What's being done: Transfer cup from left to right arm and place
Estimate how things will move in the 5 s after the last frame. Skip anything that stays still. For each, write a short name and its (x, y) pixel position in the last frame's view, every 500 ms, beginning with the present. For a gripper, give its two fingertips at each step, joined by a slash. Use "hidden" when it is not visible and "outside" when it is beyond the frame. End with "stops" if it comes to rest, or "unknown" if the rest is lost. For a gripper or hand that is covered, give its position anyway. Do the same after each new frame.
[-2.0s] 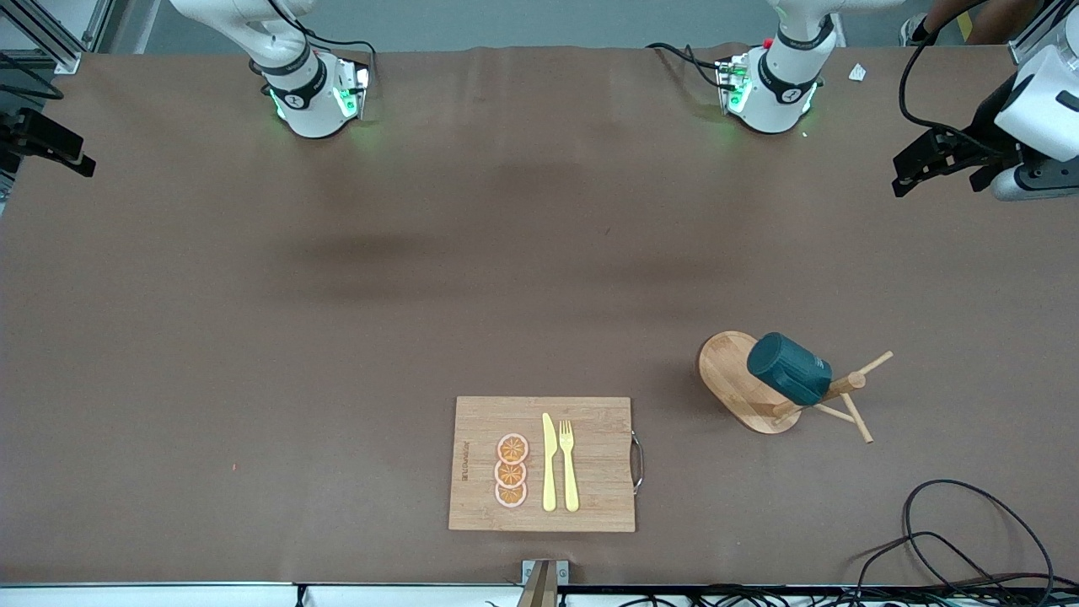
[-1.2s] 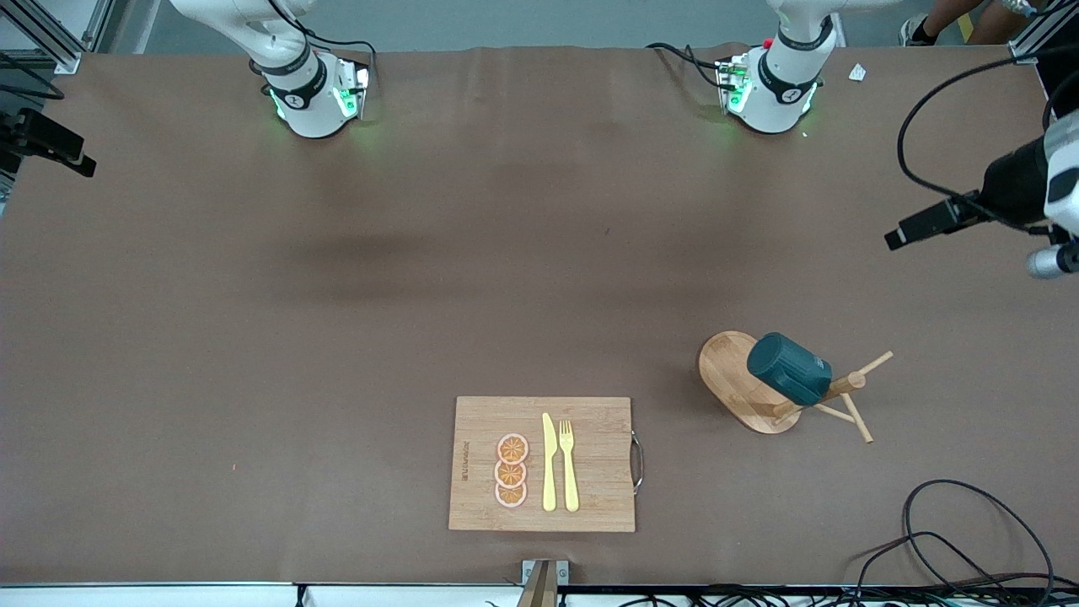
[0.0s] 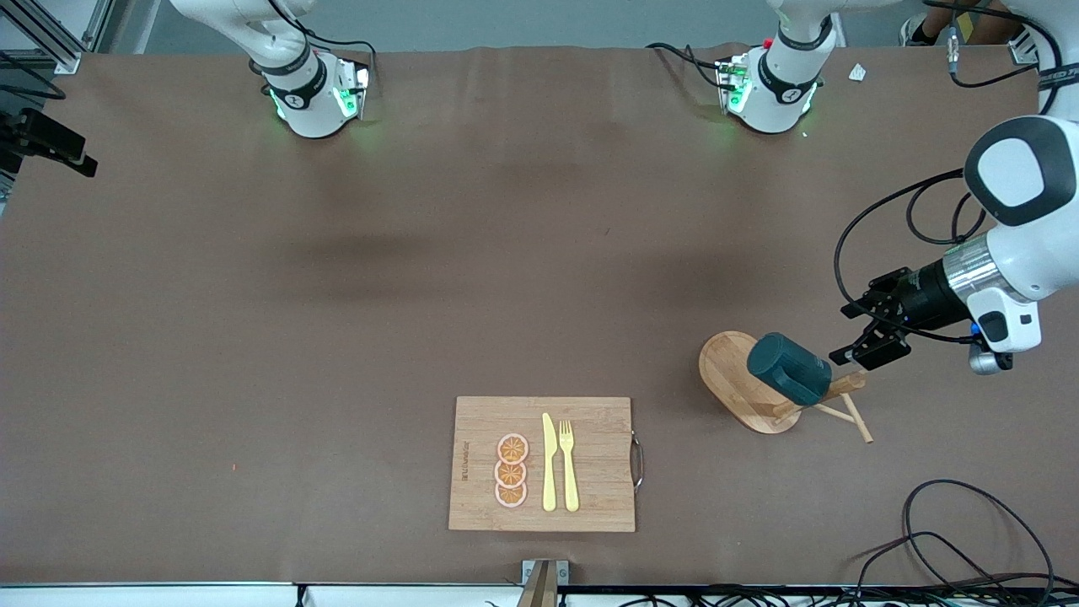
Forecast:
dark teal cup: (789, 368) (789, 368) (789, 368) (789, 368) (789, 368) (789, 368) (785, 369) (770, 361) (722, 337) (633, 317) (550, 320)
robot's left gripper: (834, 360)/(844, 317) (823, 368)/(826, 325) (811, 374)/(811, 331) (804, 379)/(802, 336) (800, 387)/(796, 343) (792, 390)/(788, 347) (787, 389)/(783, 350) (773, 384)/(772, 345) (721, 357)/(726, 317) (619, 328)/(639, 293) (521, 329)/(557, 306)

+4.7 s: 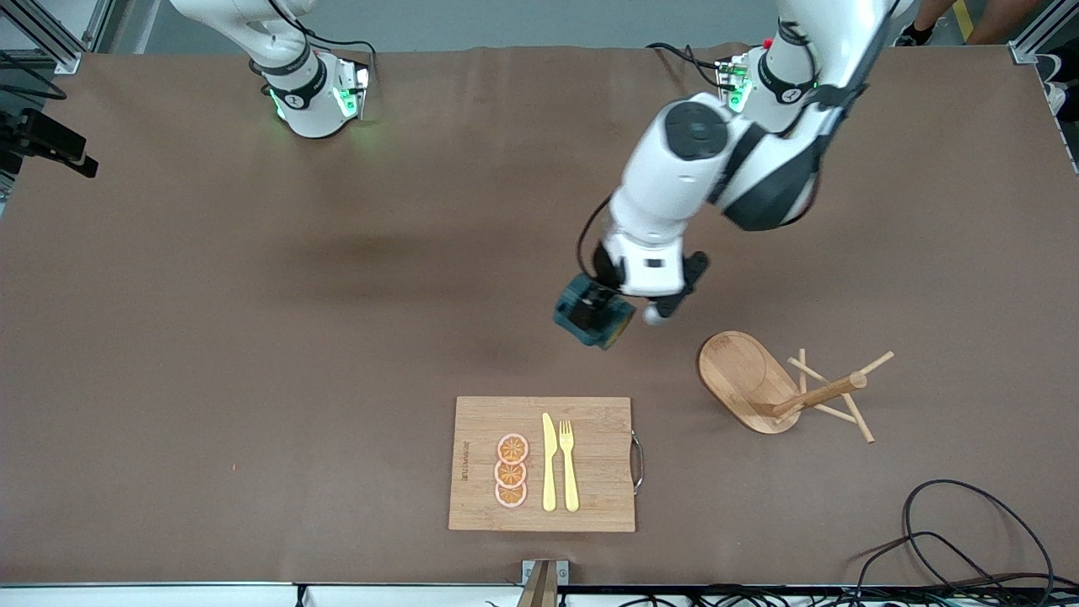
dark teal cup: (593, 314) (521, 324) (487, 324) (469, 321) (461, 316) (453, 311) stops
robot's left gripper: (575, 326)/(602, 295) (494, 326)/(534, 309) (462, 317)/(504, 314) (448, 322)/(489, 325) (439, 312)/(477, 321) (439, 311)/(476, 321) (439, 289)/(479, 300) (449, 270)/(491, 273) (476, 244)/(517, 229) (522, 235)/(565, 212) (574, 246)/(625, 223)
robot's right gripper: (22, 167)/(94, 171) (21, 167)/(93, 171) (11, 167)/(84, 171) (33, 218)/(100, 225) (74, 280)/(134, 289) (190, 302)/(240, 323) (247, 299)/(288, 331) (288, 296)/(320, 335) (348, 307)/(384, 340) (377, 318)/(424, 332) (401, 316)/(446, 323)

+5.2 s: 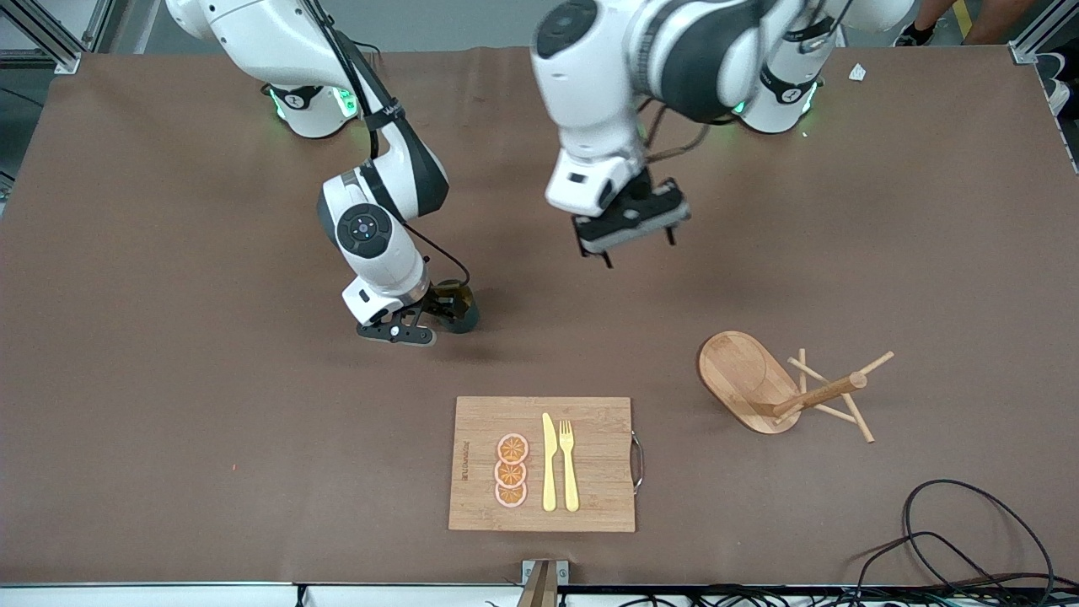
dark teal cup: (452, 307) (452, 307) (452, 307) (443, 308) (366, 315) (244, 314) (212, 312) (232, 313) stops
robot's left gripper: (614, 265)/(671, 244) (748, 310)/(811, 286) (832, 303)/(897, 281) (927, 240)/(997, 232) (937, 209)/(1008, 205) (910, 198)/(981, 197) (910, 201)/(985, 203) stops
robot's right gripper: (405, 314)/(450, 318) (401, 317)/(447, 319) (398, 312)/(444, 312) (417, 310)/(432, 309) (342, 315)/(343, 315) (206, 319)/(208, 318) (174, 317)/(176, 316) (207, 318)/(208, 317) (200, 319)/(216, 313) (163, 313)/(211, 303) (111, 284)/(171, 281)

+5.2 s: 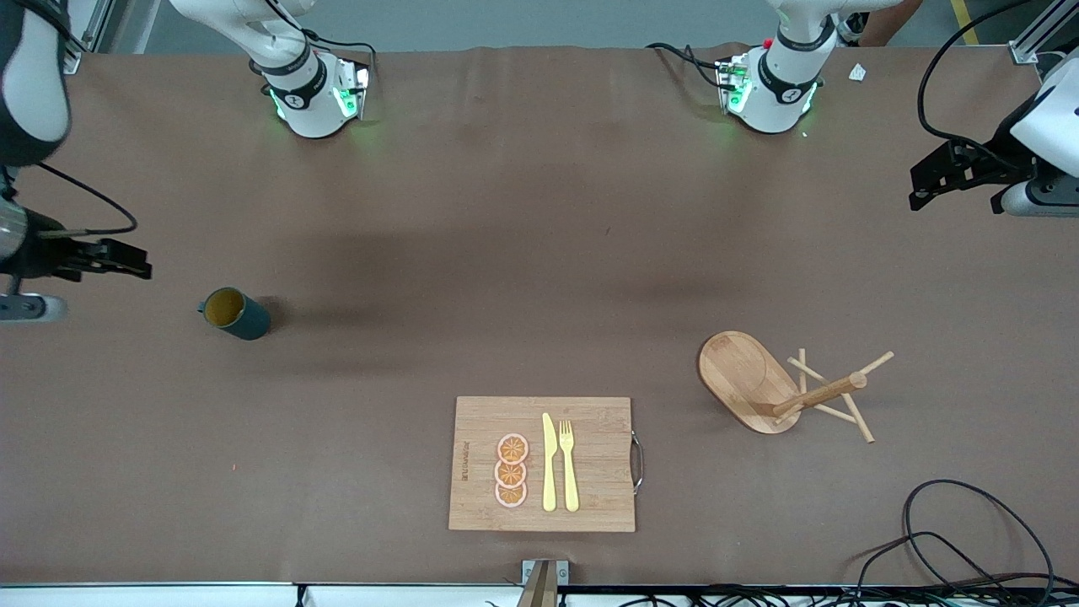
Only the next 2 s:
robot's right gripper: (82, 275)/(147, 272) (26, 254)/(97, 255) (3, 251)/(74, 255) (4, 246)/(76, 249) (9, 230)/(81, 233)

